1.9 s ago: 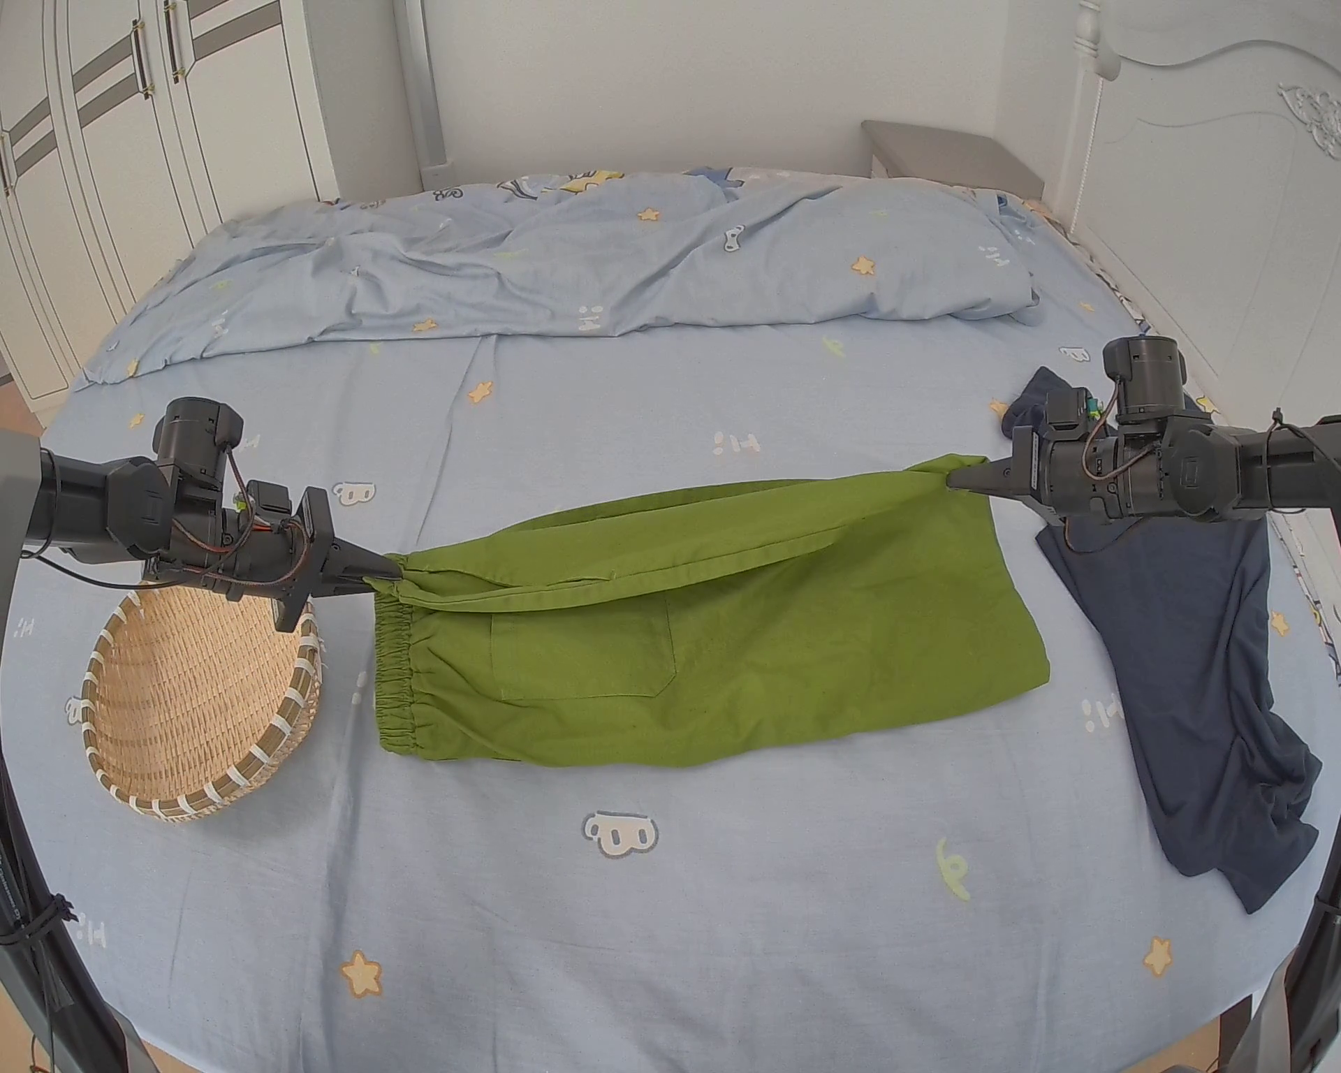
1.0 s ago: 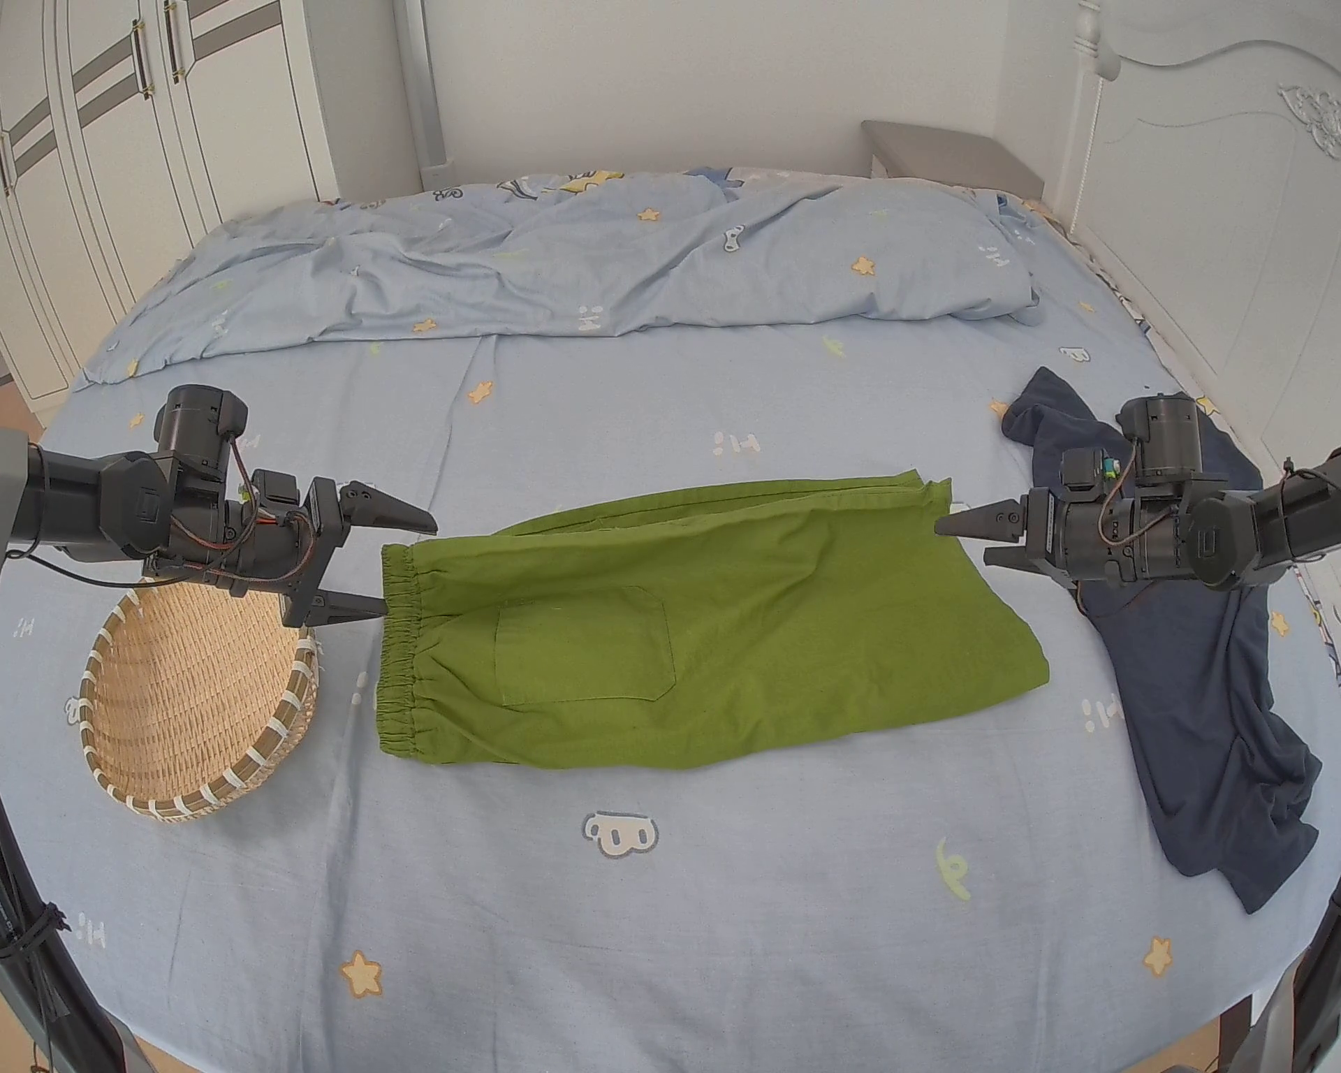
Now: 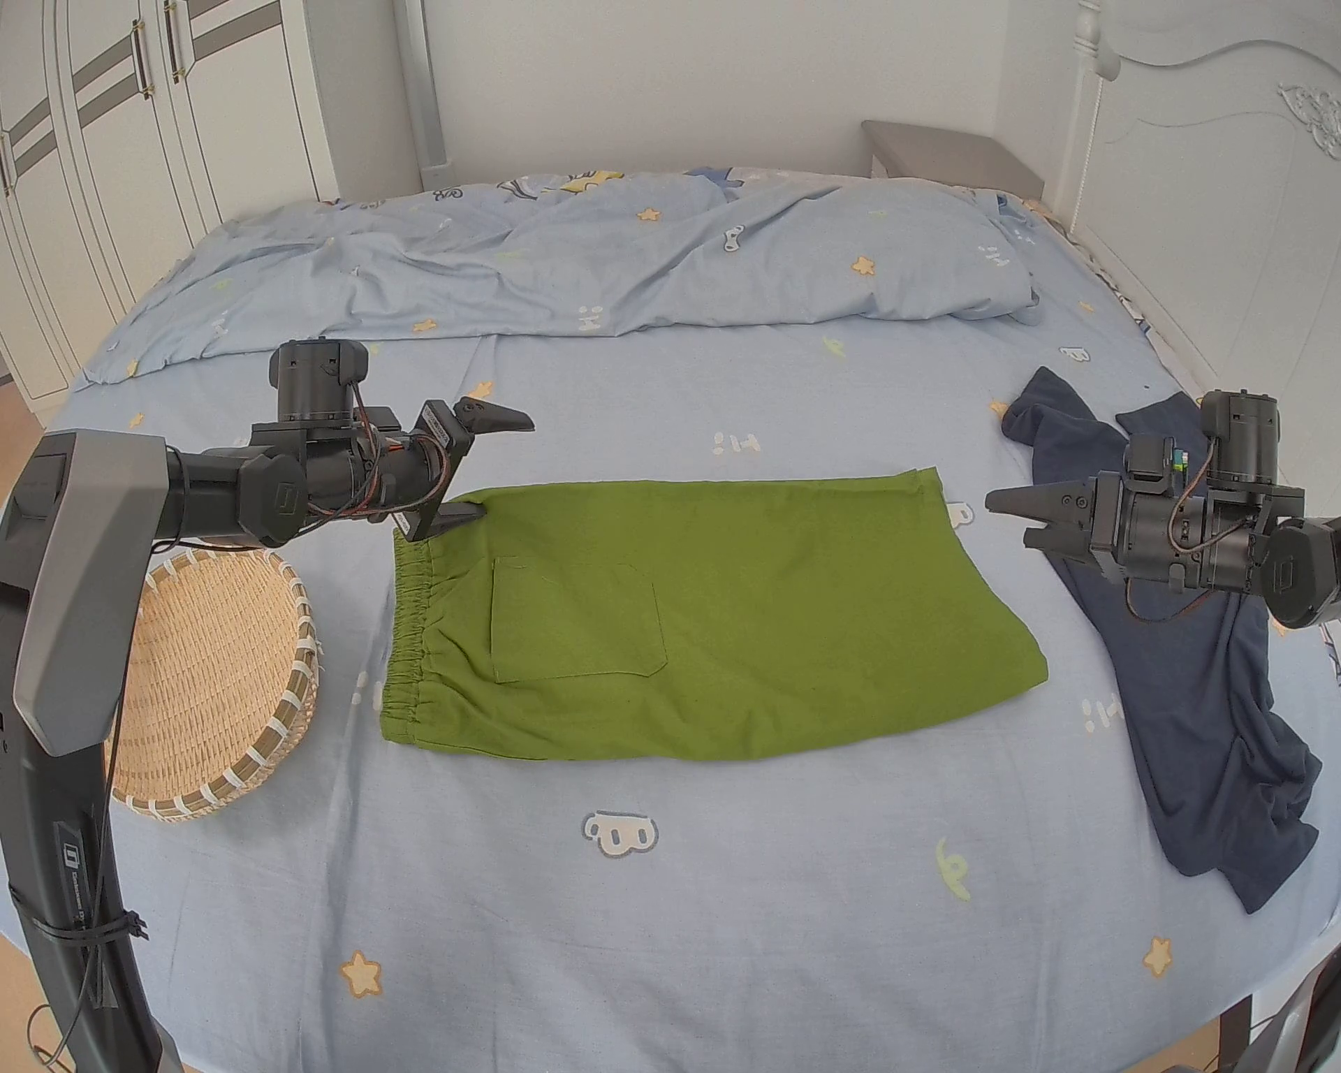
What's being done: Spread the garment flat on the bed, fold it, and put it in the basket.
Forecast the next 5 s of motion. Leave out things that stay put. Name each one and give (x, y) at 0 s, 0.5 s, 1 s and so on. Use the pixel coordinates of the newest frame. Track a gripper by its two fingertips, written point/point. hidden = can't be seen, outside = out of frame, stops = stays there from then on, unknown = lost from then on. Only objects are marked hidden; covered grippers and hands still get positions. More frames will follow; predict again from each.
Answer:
robot's left gripper: (477, 501)/(521, 422) (448, 520)/(493, 433) (394, 608)/(433, 536) (383, 657)/(432, 610) (384, 680)/(443, 648) (400, 684)/(458, 649) (422, 682)/(470, 637) (432, 657)/(439, 649) (420, 642)/(426, 633) stops
robot's right gripper: (983, 506)/(1019, 540) (989, 495)/(1024, 529) (983, 499)/(1017, 532) (963, 517)/(997, 548) (961, 519)/(995, 549) (959, 521)/(993, 552) (958, 520)/(992, 551) (970, 513)/(1007, 552) (946, 550)/(1001, 576) (935, 590)/(990, 612) (905, 618)/(960, 638)

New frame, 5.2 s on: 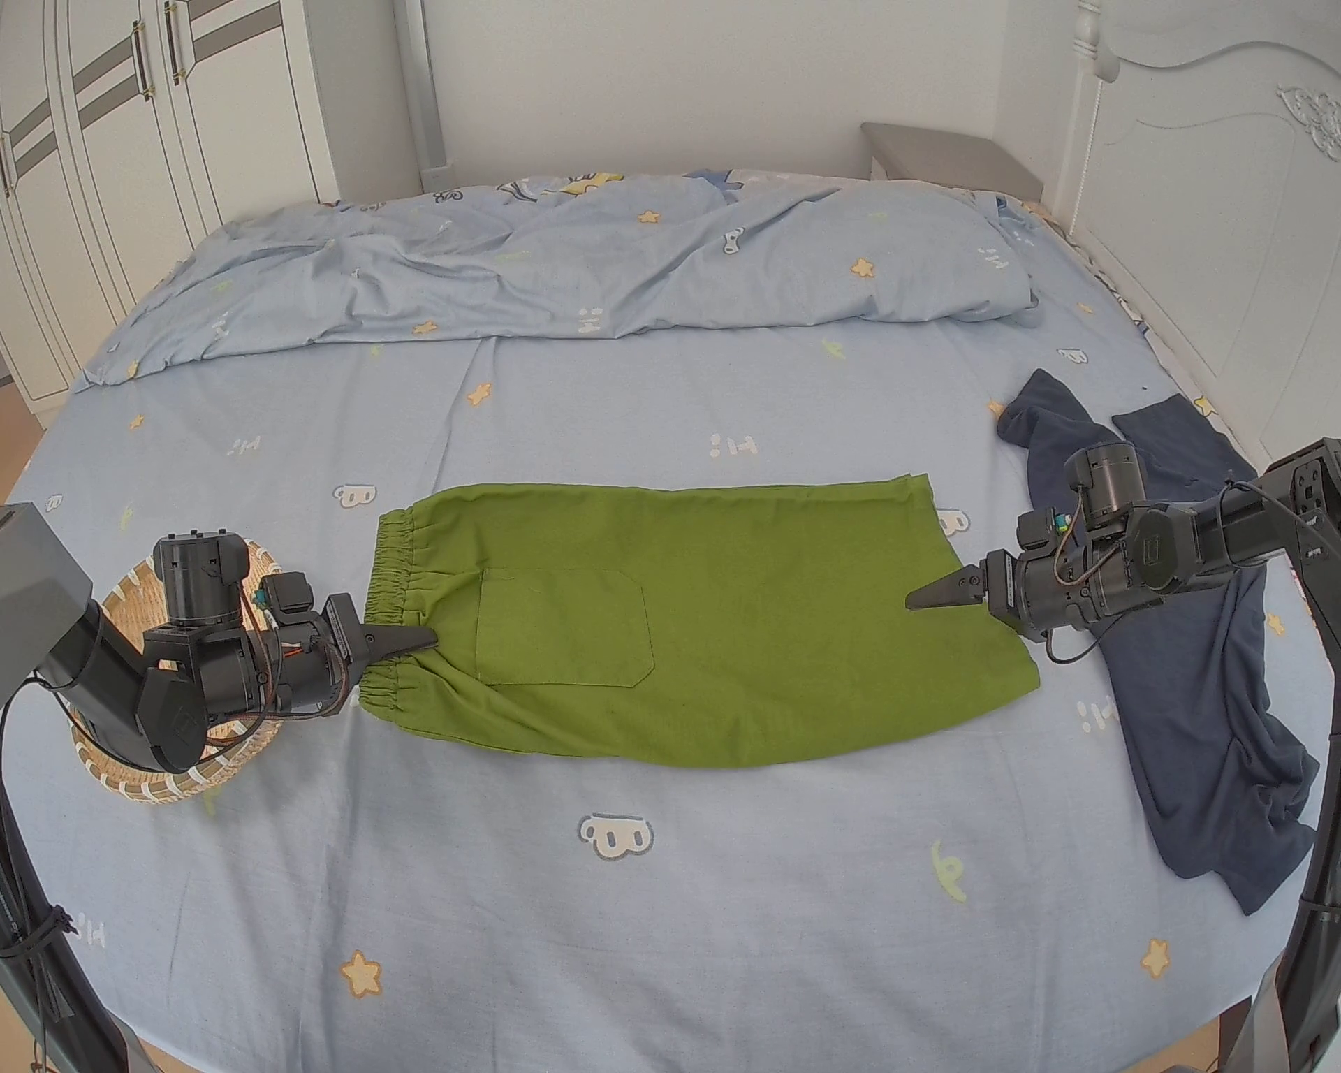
green shorts: (685, 618) (688, 618) (695, 624) (709, 674) (711, 808) (701, 884) (668, 896) (619, 881) (586, 861) (622, 851) (727, 876)
robot's left gripper: (418, 638)/(425, 630) (418, 638)/(424, 629) (419, 655)/(425, 645) (398, 687)/(404, 678) (376, 825)/(384, 819) (369, 924)/(377, 921) (334, 888)/(342, 884) (248, 824)/(257, 821) (266, 806)/(279, 807) (394, 796)/(412, 806) (683, 846)/(710, 856)
robot's right gripper: (899, 623)/(950, 646) (940, 624)/(947, 628) (961, 603)/(966, 606) (1002, 642)/(1007, 645) (1019, 821)/(1024, 822) (1010, 892)/(1021, 891) (1007, 844)/(1048, 847) (1037, 721)/(1073, 739) (1047, 685)/(1081, 703) stops

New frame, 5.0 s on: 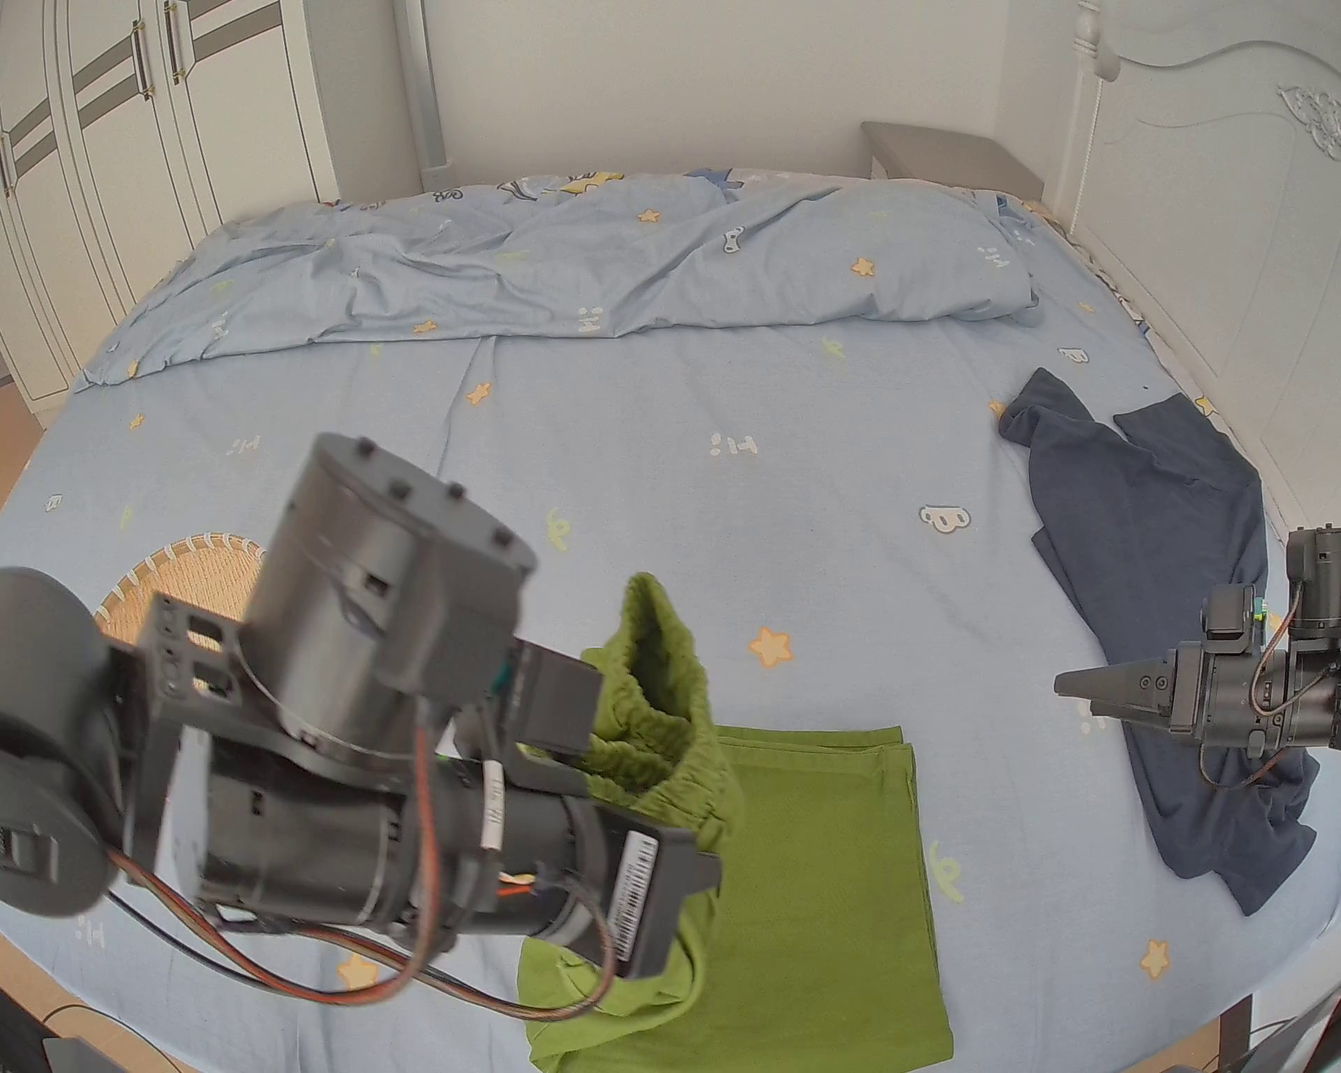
green shorts: (727, 876) (737, 885) (747, 894) (754, 901) (754, 901) (754, 901) (754, 901) (757, 897) stops
robot's left gripper: (683, 846)/(710, 856) (763, 912)/(790, 923) (798, 908)/(892, 945) (811, 807)/(965, 850) (596, 677)/(711, 642) (479, 622)/(558, 559) (476, 622)/(556, 560) (474, 624)/(554, 561) (491, 660)/(572, 603) (539, 758)/(613, 711) (564, 835)/(641, 812)
robot's right gripper: (1053, 687)/(1087, 706) (1051, 691)/(1086, 709) (1051, 692)/(1086, 710) (1049, 696)/(1084, 713) (959, 768)/(1001, 738) (814, 809)/(873, 755) (802, 824)/(838, 789) (863, 784)/(870, 779) (941, 793)/(947, 789) (944, 809)/(951, 806) (943, 811)/(1000, 791)

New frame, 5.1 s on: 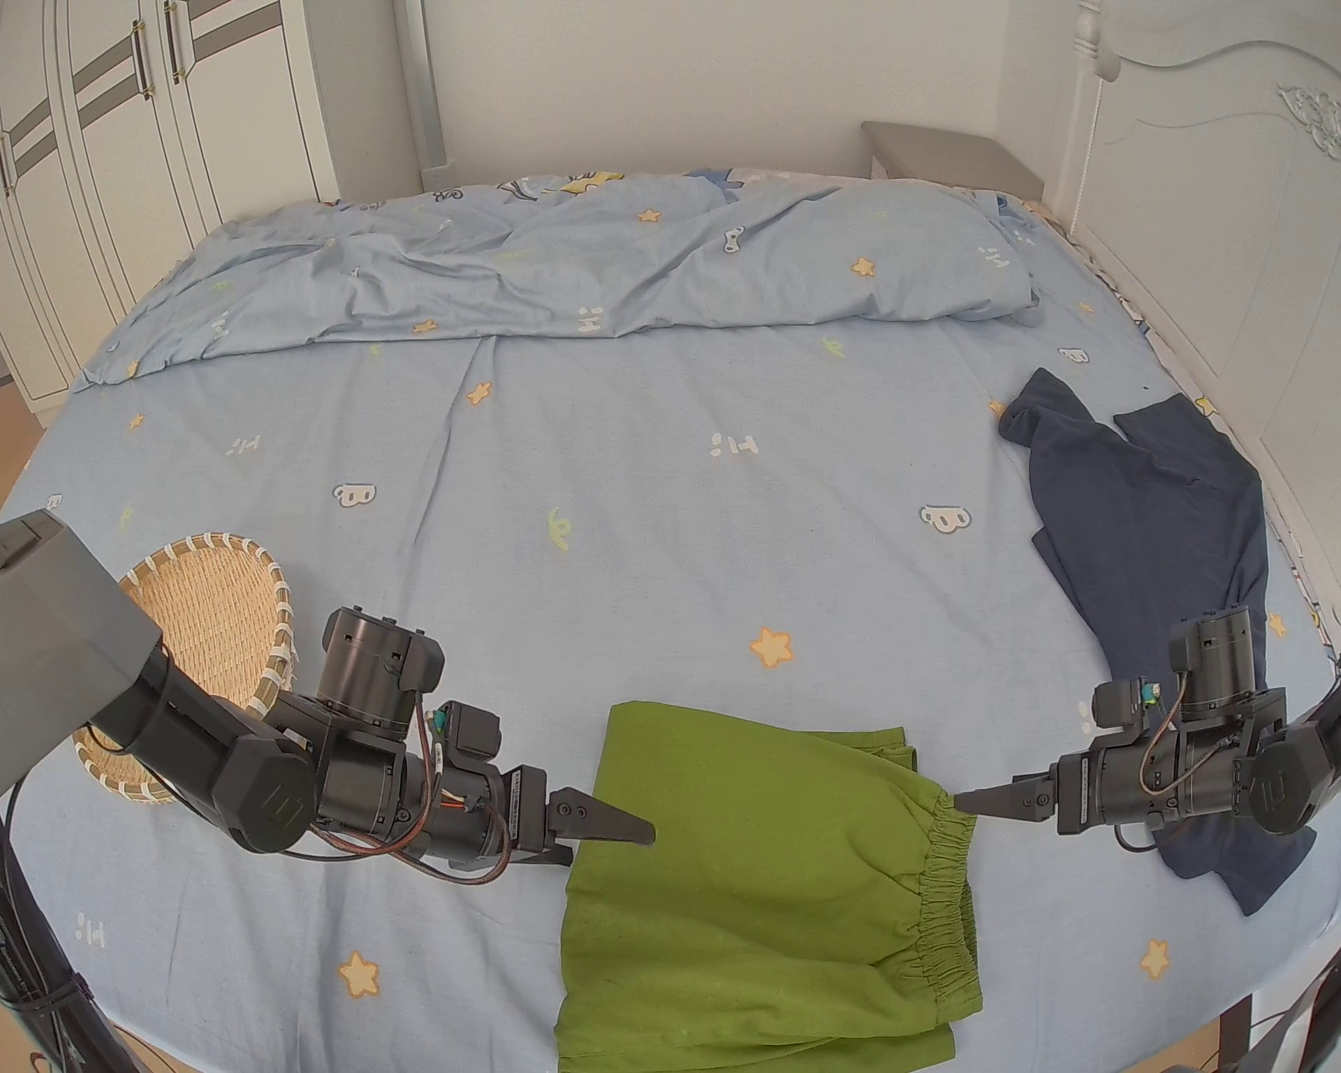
green shorts: (765, 897) (765, 897) (768, 892) (744, 871) (639, 824) (545, 742) (545, 736) (540, 737) (487, 650) (398, 609) (374, 672)
round wicker basket: (182, 666) (182, 666) (182, 666) (182, 666) (178, 666) (203, 677) (279, 690) (338, 709) (352, 714) stops
robot's left gripper: (566, 846)/(643, 825) (608, 898)/(687, 885) (660, 881)/(723, 858) (674, 848)/(681, 845) (575, 772)/(582, 768) (494, 666)/(501, 662) (494, 663)/(501, 658) (511, 686)/(518, 684) (457, 606)/(464, 605) (314, 479)/(320, 474) (283, 618)/(288, 613)
robot's right gripper: (951, 804)/(1007, 786) (970, 782)/(1023, 768) (973, 769)/(1026, 758) (986, 704)/(1035, 712) (1000, 691)/(1047, 704) (1007, 679)/(1054, 693) stops

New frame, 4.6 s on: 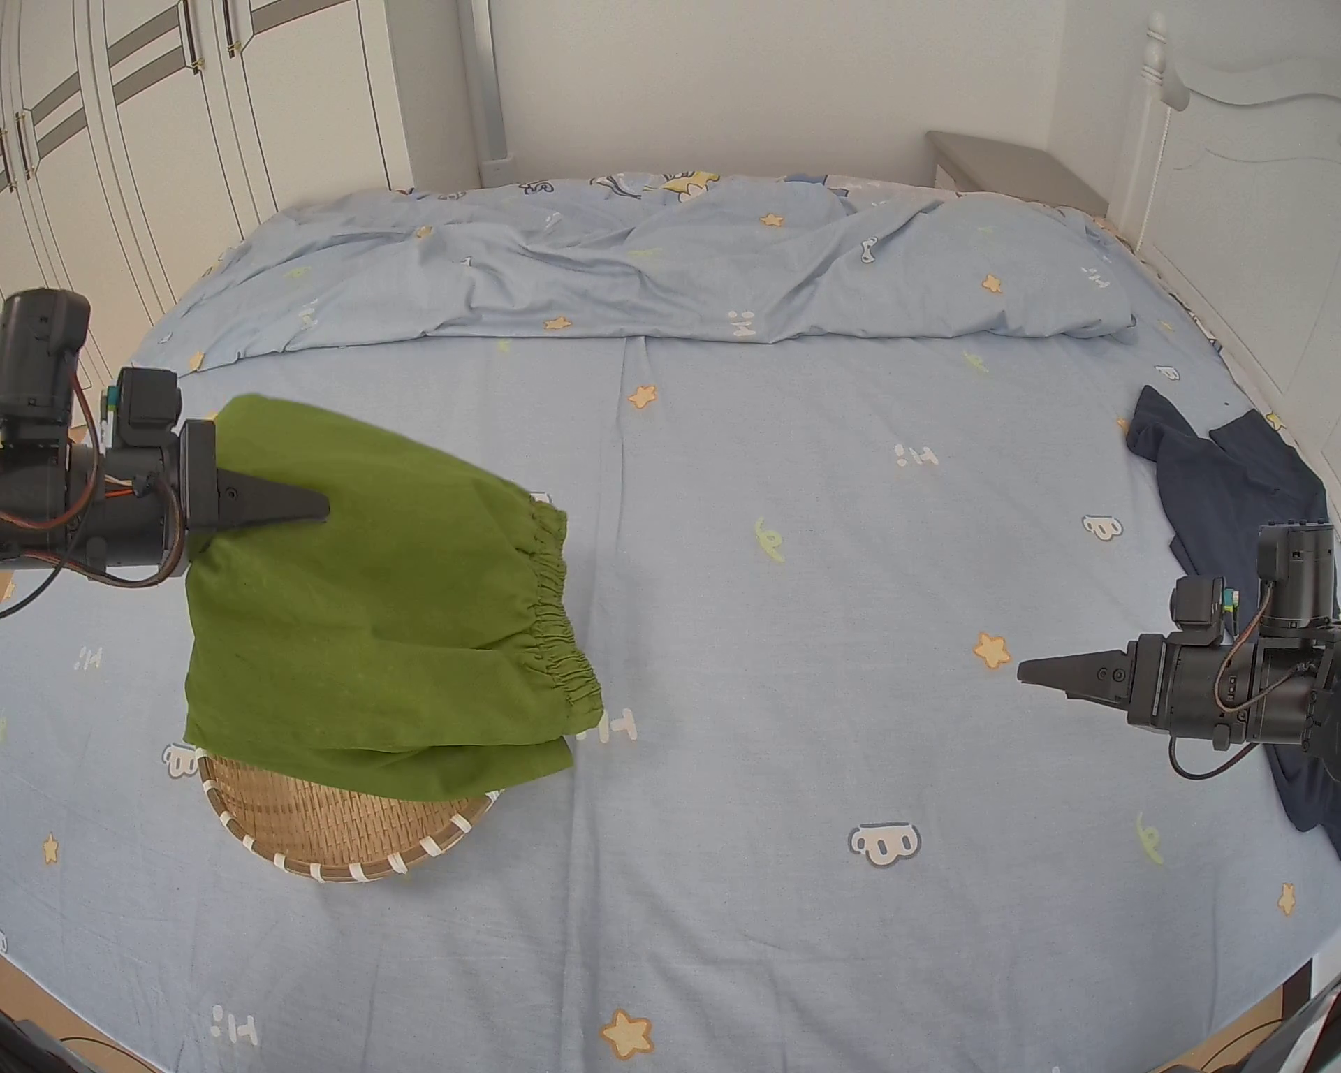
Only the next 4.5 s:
green shorts: (379, 604) (373, 690) stops
robot's left gripper: (312, 499)/(318, 495) (280, 642)/(286, 638) (297, 696)/(303, 692) (259, 699)/(331, 663) (173, 665)/(252, 638) (51, 800)/(112, 824) (76, 928)/(153, 982) (48, 893)/(126, 928) (54, 892)/(156, 953) (63, 900)/(157, 954)
robot's right gripper: (1015, 675)/(1061, 689) (1014, 677)/(1059, 690) (1010, 683)/(1056, 694) (1013, 678)/(1059, 688) (1112, 689)/(1144, 666) (1191, 940)/(1219, 851) (1193, 1025)/(1239, 930) (1305, 848)/outside (1297, 862)/outside (1256, 905)/(1328, 852)

